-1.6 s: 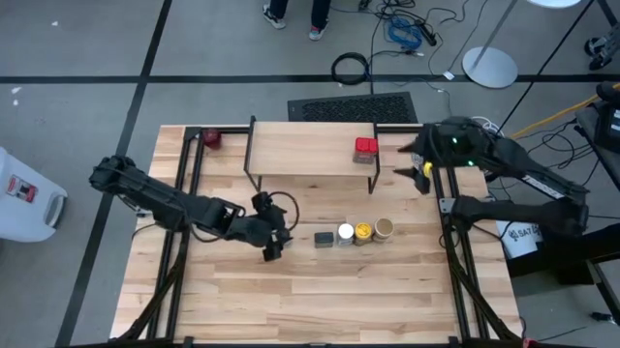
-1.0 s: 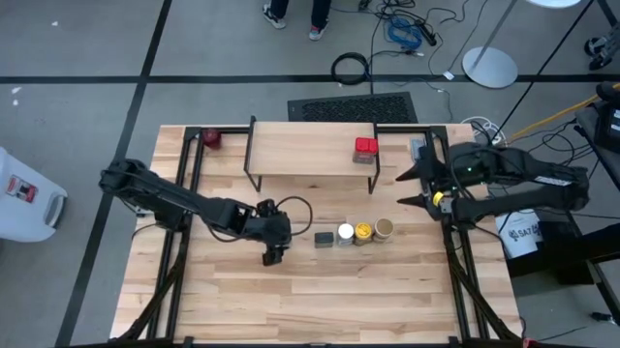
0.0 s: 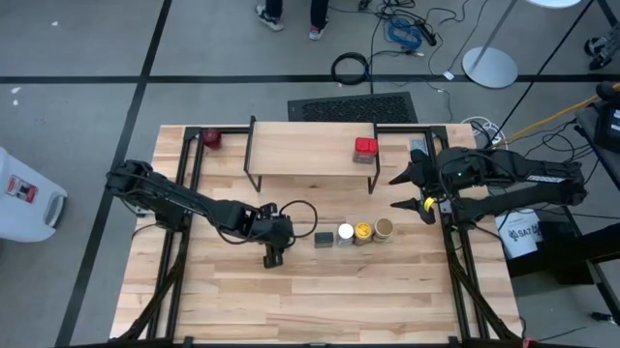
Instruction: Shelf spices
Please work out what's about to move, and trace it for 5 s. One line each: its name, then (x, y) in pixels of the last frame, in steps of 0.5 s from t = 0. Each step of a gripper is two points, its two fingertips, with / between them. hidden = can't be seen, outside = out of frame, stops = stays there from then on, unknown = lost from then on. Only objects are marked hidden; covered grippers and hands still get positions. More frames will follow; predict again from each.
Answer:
robot's left gripper: (286, 233)/(287, 247) (285, 234)/(287, 248) (294, 226)/(296, 241) (308, 172)/(312, 188) (319, 122)/(326, 135) (335, 133)/(341, 145) (332, 125)/(338, 137) (336, 135)/(341, 146) (338, 135)/(343, 147) (341, 138)/(346, 150) (343, 133)/(350, 148)
robot's right gripper: (390, 204)/(389, 184) (389, 205)/(388, 185) (382, 215)/(381, 196) (382, 223)/(380, 203) (382, 223)/(381, 202) (382, 223)/(380, 203) (378, 227)/(377, 208) stops

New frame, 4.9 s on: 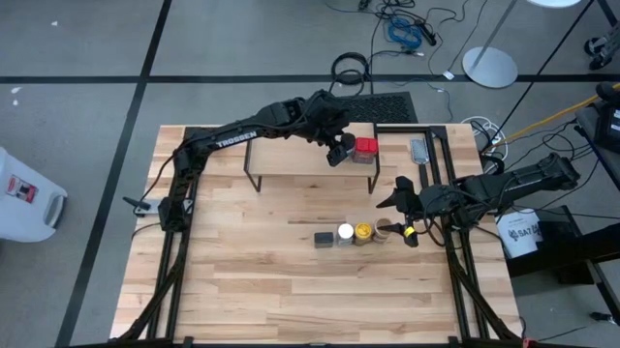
robot's left gripper: (342, 133)/(349, 148) (338, 130)/(345, 146) (321, 145)/(328, 163) (322, 215)/(325, 235) (327, 227)/(331, 250) (327, 228)/(331, 251) (327, 233)/(329, 251) (327, 237)/(328, 249) (322, 238)/(323, 248) (325, 219)/(325, 231) (326, 157)/(328, 169)
robot's right gripper: (378, 227)/(376, 208) (378, 227)/(376, 208) (379, 232)/(377, 213) (381, 239)/(378, 219) (381, 240)/(378, 220) (381, 240)/(378, 220) (381, 240)/(378, 220) (381, 239)/(378, 219) (377, 240)/(374, 221) stops

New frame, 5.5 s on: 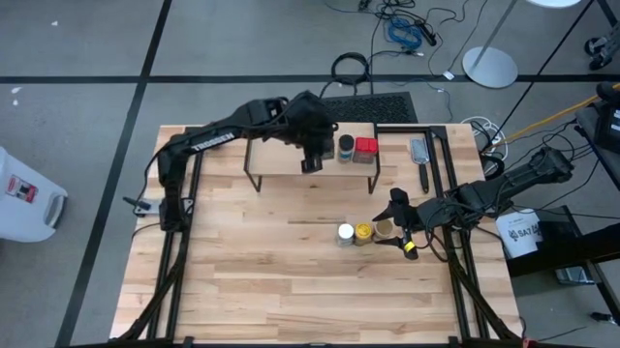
robot's left gripper: (325, 139)/(327, 150) (324, 141)/(325, 151) (325, 140)/(326, 150) (328, 143)/(328, 153) (327, 141)/(328, 156) (321, 136)/(323, 156) (337, 212)/(337, 234) (349, 221)/(350, 239) (318, 216)/(327, 231) (318, 236)/(324, 252) (350, 248)/(356, 268)
robot's right gripper: (376, 241)/(372, 221) (376, 241)/(373, 221) (376, 242)/(373, 222) (376, 242)/(373, 222) (376, 242)/(373, 222) (376, 242)/(373, 222) (375, 242)/(373, 222) (385, 259)/(380, 240) (390, 266)/(385, 245) (388, 262)/(383, 241) (386, 260)/(382, 239)

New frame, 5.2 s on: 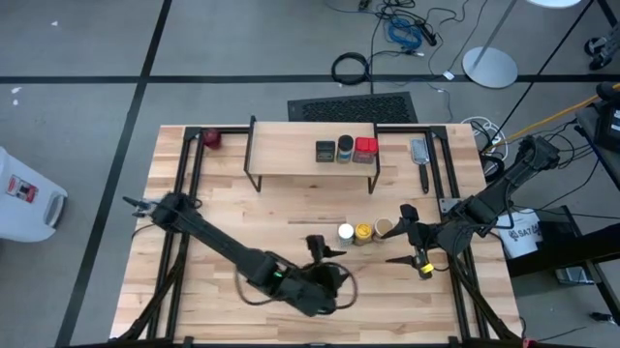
robot's left gripper: (347, 250)/(350, 271) (287, 212)/(293, 233) (300, 216)/(304, 235) (323, 220)/(326, 239) (335, 222)/(339, 245) (340, 218)/(344, 241) (343, 220)/(347, 242) (350, 223)/(353, 246) (349, 226)/(352, 245) (350, 228)/(352, 242) (345, 219)/(347, 234)

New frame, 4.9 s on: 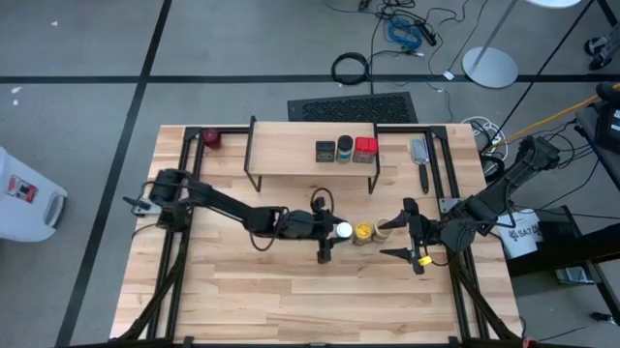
white-lidded spice jar: (343, 234) (313, 192) (298, 156) (303, 149) stops
robot's left gripper: (347, 223)/(349, 237) (318, 179)/(320, 196) (301, 142)/(303, 157) (306, 138)/(307, 151) (308, 138)/(309, 150) (309, 136)/(310, 149) (308, 133)/(310, 149) (306, 121)/(310, 138) (306, 141)/(309, 161) (340, 192)/(342, 211) (355, 210)/(358, 234)
robot's right gripper: (381, 250)/(379, 229) (380, 250)/(379, 229) (380, 250)/(379, 229) (381, 250)/(379, 229) (381, 250)/(379, 229) (381, 250)/(379, 228) (381, 250)/(379, 228) (381, 250)/(379, 229) (382, 248)/(382, 227) (380, 235)/(382, 215) (386, 237)/(389, 218)

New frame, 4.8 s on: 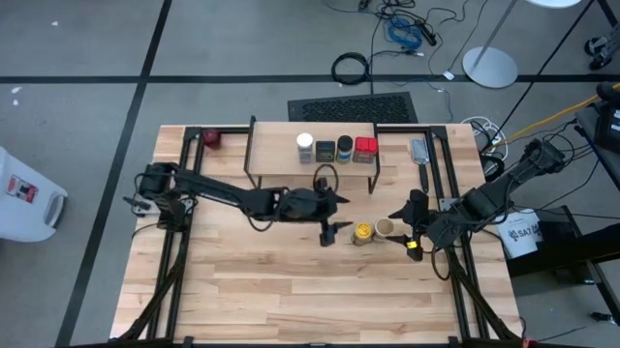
yellow-lidded spice jar: (362, 234) (362, 234) (362, 234) (362, 234) (362, 234) (362, 234) (362, 234) (356, 231) (350, 228) (340, 222) (316, 202)
robot's left gripper: (349, 202)/(352, 223) (359, 217)/(361, 242) (362, 218)/(364, 242) (363, 216)/(365, 240) (364, 220)/(366, 243) (366, 221)/(367, 244) (365, 223)/(366, 239) (364, 222)/(365, 237) (362, 222)/(363, 237) (347, 212)/(346, 229) (322, 191)/(322, 210)

